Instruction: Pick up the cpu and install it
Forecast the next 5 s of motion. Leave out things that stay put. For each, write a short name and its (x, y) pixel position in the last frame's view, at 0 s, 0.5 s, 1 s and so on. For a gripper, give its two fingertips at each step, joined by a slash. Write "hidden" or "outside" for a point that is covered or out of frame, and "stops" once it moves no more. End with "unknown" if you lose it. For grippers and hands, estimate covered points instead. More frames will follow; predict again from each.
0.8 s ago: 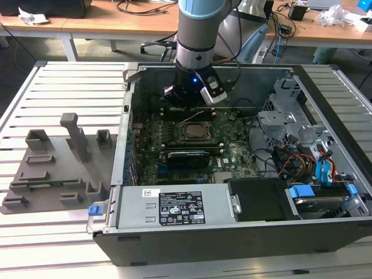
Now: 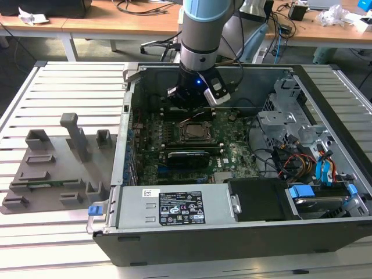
gripper: (190, 117)/(189, 117) (192, 119)/(191, 119) (193, 120)/(193, 120) (194, 121)/(194, 121) (195, 122)/(195, 122) (196, 122)/(196, 122) (197, 122)/(197, 122) (199, 122)/(199, 122) stops

